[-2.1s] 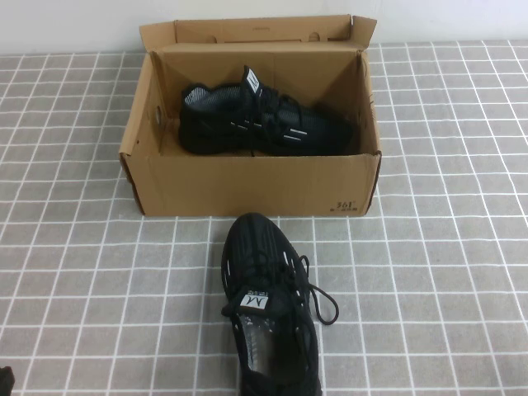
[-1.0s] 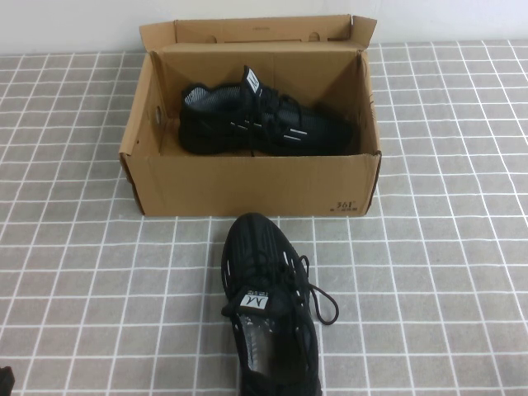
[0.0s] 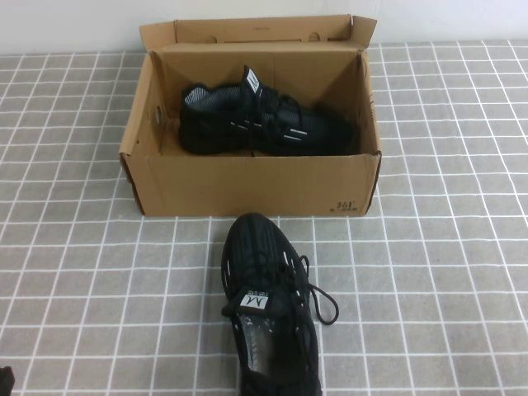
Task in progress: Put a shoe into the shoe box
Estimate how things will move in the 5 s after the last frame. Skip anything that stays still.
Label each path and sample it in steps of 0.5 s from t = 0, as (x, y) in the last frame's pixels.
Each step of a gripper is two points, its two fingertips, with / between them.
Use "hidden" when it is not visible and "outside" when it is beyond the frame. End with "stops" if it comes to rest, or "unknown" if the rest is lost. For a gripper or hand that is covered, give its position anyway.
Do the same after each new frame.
black lace-up sneaker: (271, 309) (271, 309) (271, 309) (271, 309) (271, 309) (271, 309) (271, 309) (271, 309) (271, 309) (276, 312) (295, 308)
robot's right gripper: outside outside outside (441, 322)/(441, 322) (308, 336)/(310, 334) (263, 346)/(263, 296) (261, 321)/(262, 276) (259, 306)/(261, 266) (261, 299)/(262, 275) (265, 290)/(265, 288) (284, 257)/(284, 255)

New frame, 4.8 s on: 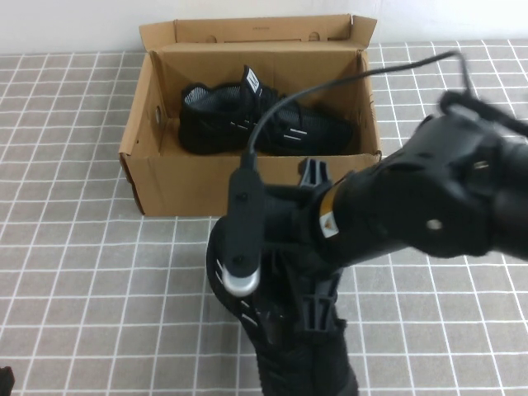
black lace-up sneaker: (283, 317) (312, 294) (310, 284) (293, 268) (281, 249) (279, 231) (276, 213) (282, 176) (277, 168) (273, 166) (269, 166)
robot's left gripper: (6, 377)/(6, 377) (6, 377)/(6, 377) (6, 377)/(6, 377) outside outside (128, 210)/(128, 210) (246, 190)/(246, 190) (249, 248)/(249, 248) (188, 174)/(213, 191) (213, 157)/(285, 203) (213, 144)/(285, 182)
robot's right gripper: (270, 262)/(270, 261) (301, 222)/(301, 221) (301, 205)/(301, 203) (291, 190)/(291, 189) (277, 149)/(278, 148) (280, 134)/(281, 133) (286, 135)/(286, 135) (296, 108)/(297, 108) (288, 88)/(289, 87) (283, 93)/(284, 93) (281, 94)/(282, 93)

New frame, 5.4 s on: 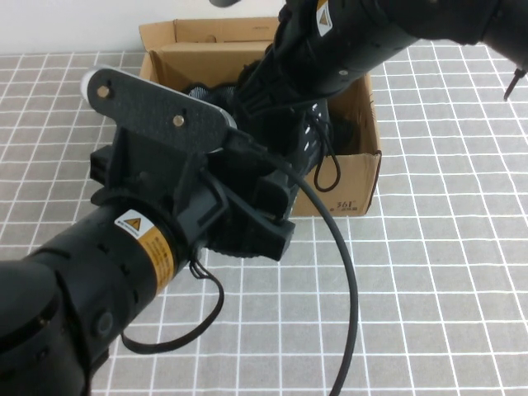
black lace-up sneaker: (264, 165) (261, 166) (259, 168) (256, 169) (250, 170) (245, 166) (214, 112) (130, 60) (157, 97) (164, 101) (168, 87)
robot's left gripper: (211, 143)/(284, 176) (220, 153)/(291, 185) (223, 160)/(255, 173) (234, 163)/(241, 166) (234, 163)/(238, 165) (224, 144)/(228, 145) (193, 73)/(198, 75) outside (148, 40)/(152, 41) (156, 58)/(159, 60) (134, 39)/(137, 40)
robot's right gripper: (276, 89)/(277, 89) (271, 92)/(272, 92) (268, 98)/(269, 98) (267, 101)/(268, 101) (273, 102)/(302, 80) (353, 52)/(382, 28) outside outside outside (523, 63)/(523, 63) (512, 68)/(512, 68)

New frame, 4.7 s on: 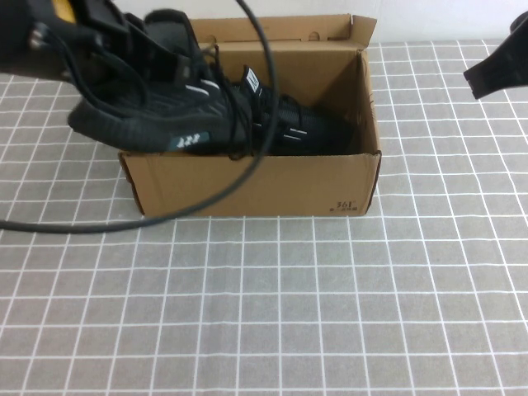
black lace-up sneaker: (167, 102) (169, 77) (183, 82) (191, 76) (198, 69) (203, 66) (232, 94) (226, 50) (215, 50) (216, 68) (238, 70)
robot's left gripper: (147, 56)/(151, 57) (139, 23)/(142, 24) (145, 31)/(146, 33) outside (173, 11)/(174, 12) (174, 19)/(175, 21) (202, 27)/(203, 29) outside outside (229, 20)/(231, 23) (252, 21)/(254, 25)
robot's right gripper: (513, 67)/(513, 67) (510, 68)/(510, 68) (511, 68)/(511, 68) (521, 53)/(521, 53) outside (519, 56)/(519, 56) (482, 41)/(482, 41) outside outside outside/(365, 1) outside

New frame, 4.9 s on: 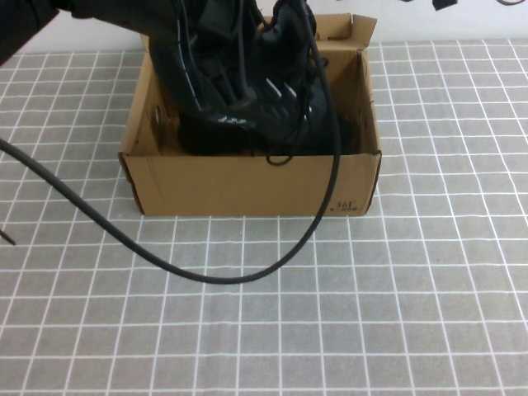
black lace-up sneaker: (238, 77) (240, 54) (249, 72) (251, 69) (250, 67) (248, 66) (249, 64) (253, 70) (268, 77) (288, 54) (305, 54)
robot's left gripper: (256, 29)/(257, 32) outside (268, 32)/(269, 35) (273, 18)/(274, 21) (272, 20)/(273, 24) (272, 21)/(272, 25) (271, 19)/(272, 23) (274, 15)/(279, 33) outside/(280, 14) outside/(256, 13) outside/(189, 15)
robot's right gripper: outside outside/(333, 24) outside/(338, 31) outside/(334, 59) (278, 10)/(301, 72) (272, 20)/(289, 68) (275, 34)/(279, 44) (276, 44)/(279, 50) (290, 48)/(294, 54) (310, 2)/(314, 6) outside

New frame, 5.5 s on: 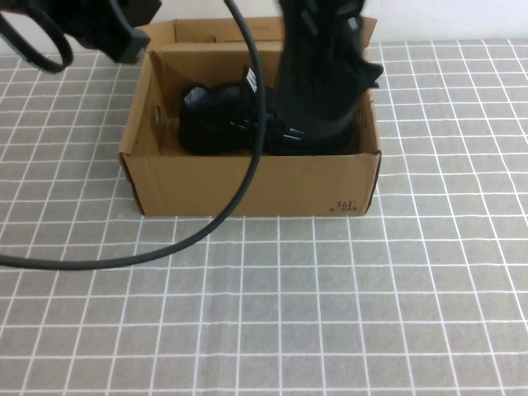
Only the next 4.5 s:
black lace-up sneaker: (322, 54) (299, 46) (289, 25) (271, 50) (251, 86) (239, 109) (253, 112) (258, 117) (257, 112) (258, 117)
robot's left gripper: outside/(153, 7) (86, 2)/(96, 11) (149, 69)/(151, 72) (149, 27)/(149, 27) (124, 33)/(125, 34) (65, 33)/(65, 33) (49, 20)/(49, 20) (57, 22)/(57, 22) stops
robot's right gripper: outside (275, 13)/(278, 7) outside (288, 33)/(287, 26) (266, 62)/(265, 55) (243, 92)/(242, 85) (249, 95)/(248, 89) (258, 108)/(257, 102) (259, 97)/(258, 91) (259, 97)/(259, 92)

